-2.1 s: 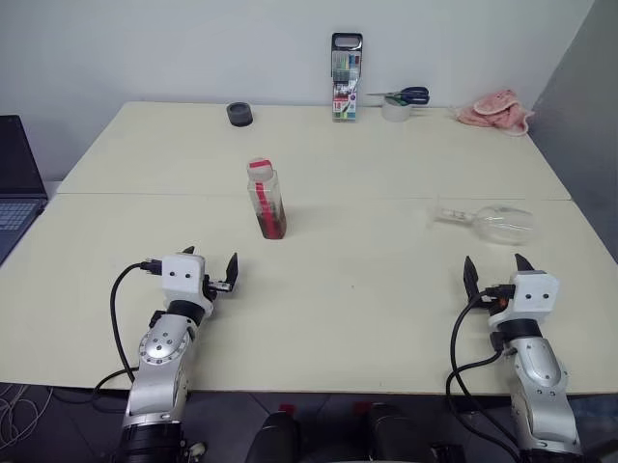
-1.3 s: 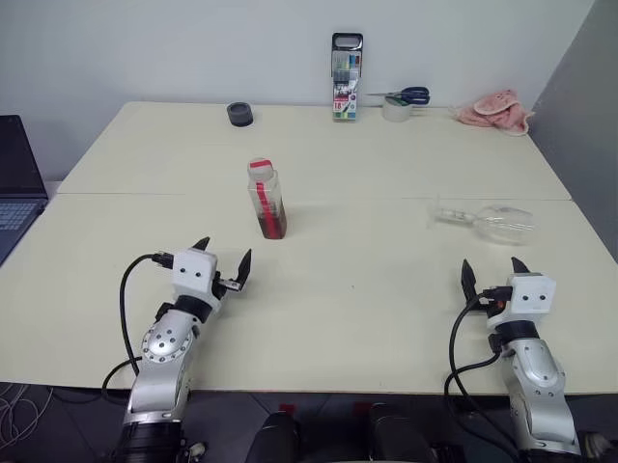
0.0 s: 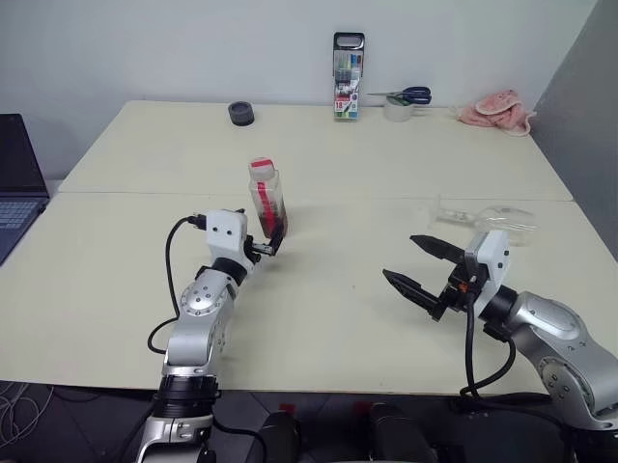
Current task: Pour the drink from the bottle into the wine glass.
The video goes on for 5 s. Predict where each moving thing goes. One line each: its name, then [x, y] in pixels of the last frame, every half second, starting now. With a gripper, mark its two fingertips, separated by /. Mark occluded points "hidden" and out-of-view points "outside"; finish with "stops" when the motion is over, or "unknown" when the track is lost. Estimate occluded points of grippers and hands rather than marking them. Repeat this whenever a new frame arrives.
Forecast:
clear plastic bottle with red stripe: [268, 204] [268, 204] [268, 204] [290, 215] [327, 234] [344, 242] [347, 245] [343, 255] [344, 248] [342, 239] [341, 234]
white bottle cap with red stripe: [262, 168] [262, 168] [262, 168] [286, 180] [328, 200] [349, 209] [352, 212] [349, 225] [350, 219] [347, 207] [346, 201]
left gripper: [243, 208]/[282, 222] [249, 192]/[288, 202] [251, 181]/[288, 186] [280, 189]/[310, 197] [328, 208]/[348, 223] [351, 223]/[362, 240] [354, 227]/[366, 245] [358, 237]/[367, 256] [358, 230]/[367, 251] [354, 220]/[363, 241] [351, 214]/[361, 235]
right gripper: [382, 270]/[409, 237] [379, 270]/[403, 233] [379, 271]/[399, 231] [372, 256]/[396, 217] [359, 230]/[389, 193] [335, 216]/[371, 183] [328, 214]/[356, 189] [329, 233]/[340, 208] [331, 227]/[348, 200] [326, 211]/[358, 186] [324, 202]/[360, 180]

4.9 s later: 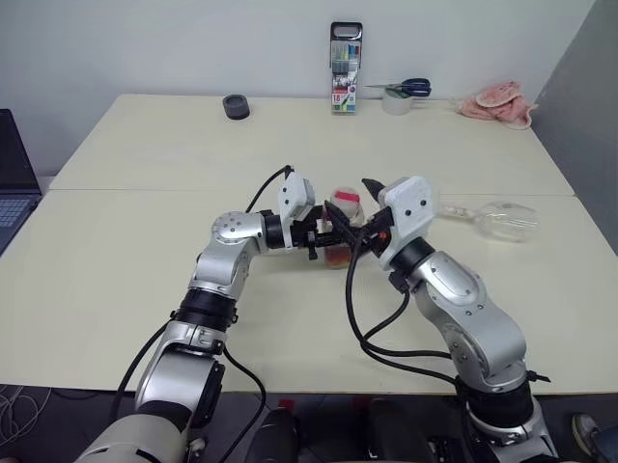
right gripper: [324, 201]/[362, 179] [321, 207]/[351, 183] [317, 203]/[341, 186] [320, 206]/[340, 185] [333, 228]/[348, 195] [328, 211]/[365, 182] [320, 208]/[356, 184] [318, 212]/[337, 193] [337, 229]/[351, 188] [318, 217]/[348, 176] [329, 210]/[361, 173]

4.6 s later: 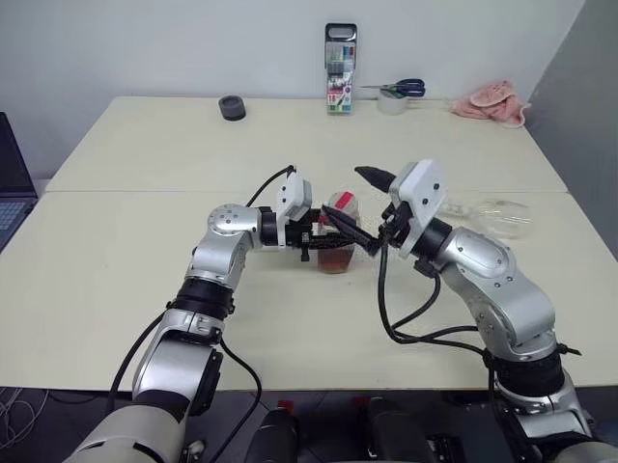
right gripper: [322, 205]/[354, 169] [331, 211]/[363, 174] [340, 217]/[371, 179] [335, 225]/[365, 185] [323, 212]/[355, 177] [328, 212]/[361, 180] [332, 215]/[364, 183] [333, 217]/[364, 185] [332, 221]/[364, 187] [332, 226]/[361, 191] [335, 237]/[362, 193]

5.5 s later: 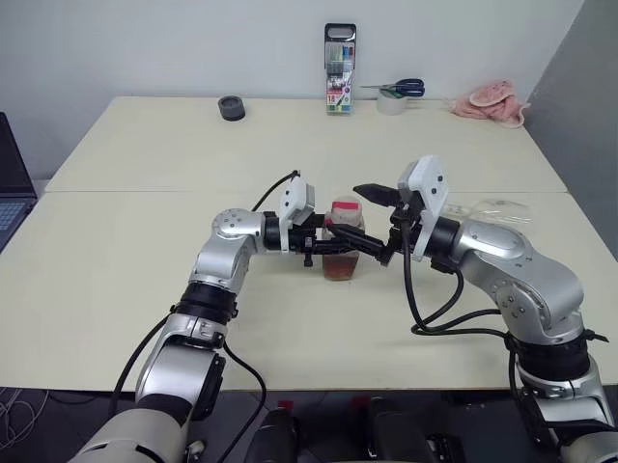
clear plastic bottle with red stripe: [342, 243] [332, 241] [320, 238] [290, 223] [251, 211] [211, 200] [194, 196] [194, 197] [197, 196] [182, 202] [181, 202]
white bottle cap with red stripe: [346, 209] [382, 238] [427, 272] [446, 287] [447, 287] [448, 287] [448, 288] [448, 288] hidden [440, 285] [440, 285]
clear wine glass: [485, 216] [483, 215] [480, 214] [480, 214] [482, 215] [484, 216] [485, 216] [485, 216] [486, 217] [474, 210] [472, 207]
left gripper: [354, 224]/[364, 244] [345, 221]/[355, 241] [332, 216]/[343, 236] [297, 203]/[314, 218] [251, 197]/[278, 207] [205, 191]/[241, 196] [179, 209]/[223, 215] [167, 247]/[211, 256] [271, 243]/[295, 274] [311, 241]/[318, 285] [313, 243]/[319, 288]
right gripper: [326, 226]/[352, 188] [364, 243]/[391, 220] [407, 272]/[440, 256] [408, 281]/[441, 264] [369, 264]/[398, 239] [330, 247]/[354, 214] [325, 255]/[349, 220] [351, 286]/[379, 256] [404, 222]/[428, 234] [437, 195]/[443, 220] [448, 179]/[450, 205]

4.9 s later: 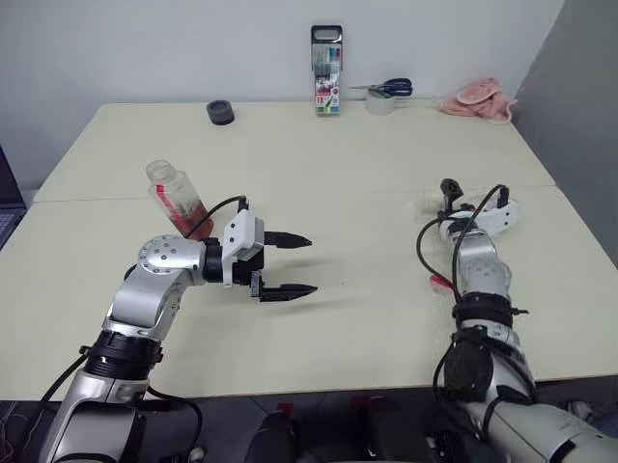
clear plastic bottle with red stripe: [181, 202] [178, 203] [174, 205] [170, 206] [181, 202] [182, 202] [182, 202] [185, 201] [194, 198] stops
clear wine glass: [472, 207] [436, 203] [391, 197] [346, 191] [316, 199] [310, 201] [310, 201] [312, 200] [321, 200] stops
left gripper: [313, 243]/[318, 288] [296, 242]/[307, 283] [275, 241]/[293, 277] [254, 239]/[279, 271] [228, 237]/[257, 265] [229, 210]/[262, 241] [223, 210]/[260, 236] [188, 239]/[231, 252] [165, 221]/[210, 232] [165, 210]/[209, 220] [169, 202]/[210, 211]
right gripper: [445, 181]/[448, 207] [414, 187]/[419, 205] [372, 197]/[381, 204] [329, 207]/[343, 203] [304, 217]/[319, 210] [295, 231]/[318, 205] [311, 252]/[333, 223] [327, 289]/[343, 248] [311, 296]/[322, 248] [307, 295]/[318, 245] [304, 291]/[314, 240]

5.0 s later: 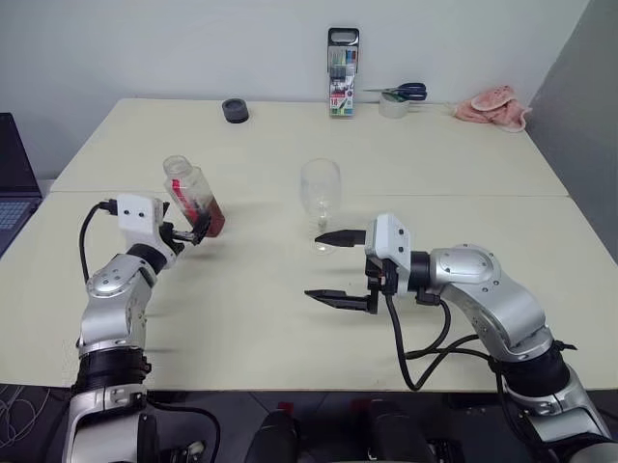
clear plastic bottle with red stripe: [194, 198] [191, 197] [211, 190] [249, 145] [260, 143] [268, 132] [272, 123] [271, 117] [271, 115] [269, 112] [269, 110]
left gripper: [169, 202]/[210, 211] [175, 199]/[210, 207] [196, 190]/[225, 197] [240, 132]/[264, 155] [261, 128]/[263, 156] [269, 115]/[265, 143] [274, 103]/[268, 133] [273, 96]/[267, 127] [272, 95]/[267, 126] [268, 92]/[263, 123] [269, 90]/[264, 121]
right gripper: [304, 291]/[314, 240] [298, 282]/[310, 229] [316, 270]/[333, 221] [331, 231]/[358, 189] [334, 222]/[364, 184] [335, 221]/[365, 185] [333, 227]/[362, 191] [332, 231]/[360, 197] [329, 231]/[359, 197] stops

